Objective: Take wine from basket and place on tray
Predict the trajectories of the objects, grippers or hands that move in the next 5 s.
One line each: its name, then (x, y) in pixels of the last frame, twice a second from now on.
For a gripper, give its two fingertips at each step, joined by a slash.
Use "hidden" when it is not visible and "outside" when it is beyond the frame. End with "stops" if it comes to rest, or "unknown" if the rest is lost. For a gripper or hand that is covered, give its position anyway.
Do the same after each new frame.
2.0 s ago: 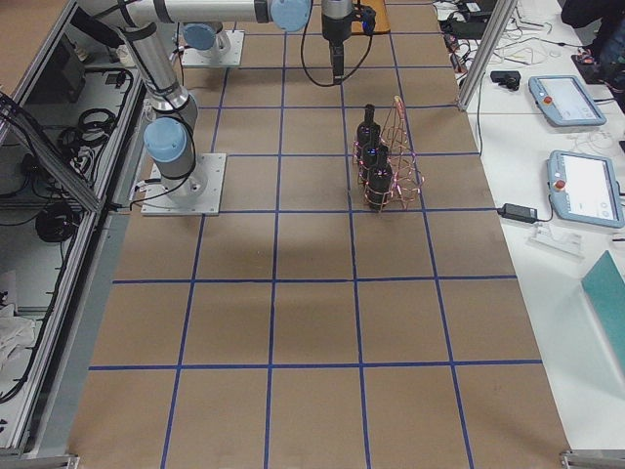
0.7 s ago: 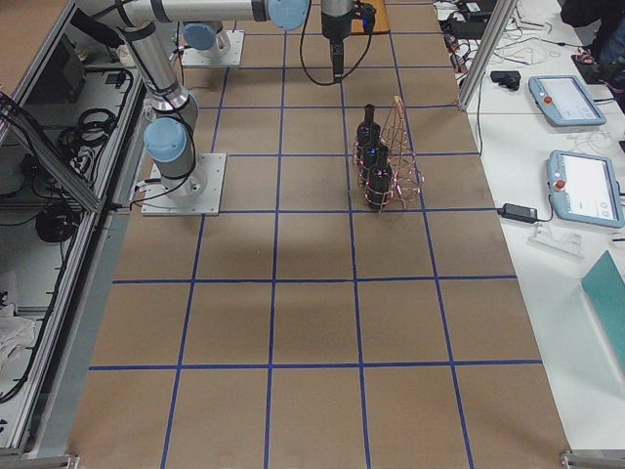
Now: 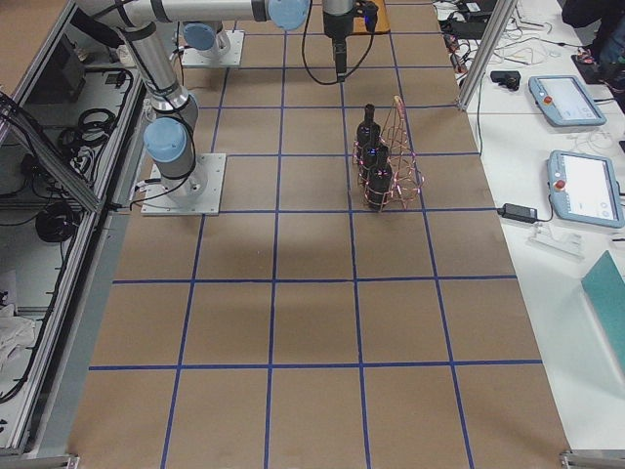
robot's right gripper: (339, 64)/(341, 82) (351, 73)/(359, 91) (363, 100)/(373, 120) (368, 118)/(377, 138) (374, 130)/(383, 147) (375, 130)/(383, 147) (371, 133)/(378, 147) stops

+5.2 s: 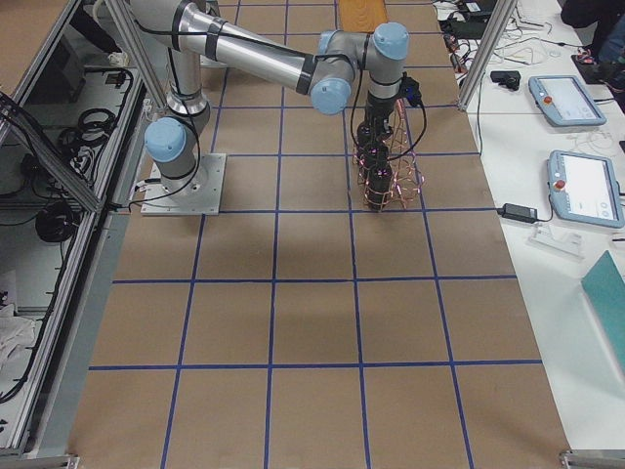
dark wine bottle: (374, 158) (370, 145) (366, 132) (354, 115) (339, 95) (332, 76) (328, 62) (318, 54) (314, 53) (310, 52) (309, 52)
robot's right gripper: (374, 136)/(377, 144) (375, 132)/(379, 140) (366, 110)/(370, 118) (345, 88)/(349, 95) (329, 67)/(331, 74) (329, 45)/(330, 51) (327, 38)/(328, 44) (314, 32)/(314, 38) (304, 29)/(304, 34) (302, 30)/(302, 36) (306, 21)/(306, 34)

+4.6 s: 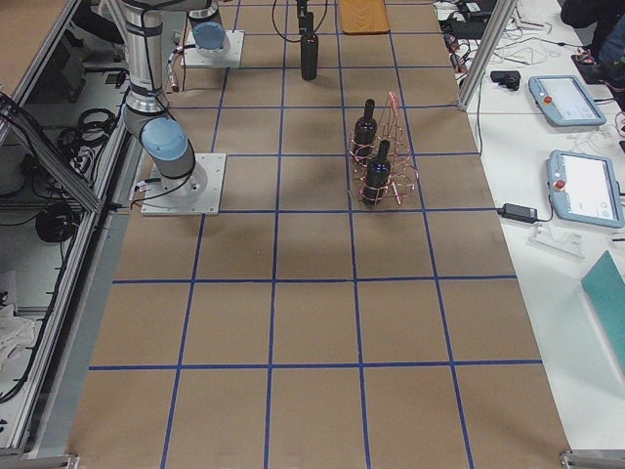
robot's left gripper: outside outside outside outside/(330, 9) (316, 14)/(320, 26) (313, 20)/(317, 32) (308, 23)/(312, 36) (306, 28)/(309, 38) (306, 30)/(308, 37) (309, 26)/(311, 33) (312, 25)/(313, 30)
robot's right gripper: (303, 29)/(303, 36) (310, 17)/(309, 32) (340, 24)/(340, 41) (367, 56)/(370, 74) (353, 64)/(356, 83) (346, 66)/(348, 84) (345, 65)/(348, 84) (345, 62)/(347, 80) stops

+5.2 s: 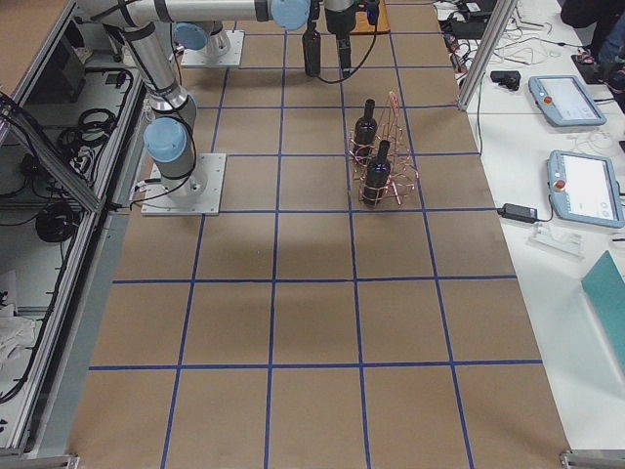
dark wine bottle: (311, 48) (328, 35) (345, 23) (358, 13) stops
robot's left gripper: (316, 19)/(318, 24) outside outside outside outside outside outside outside outside outside outside

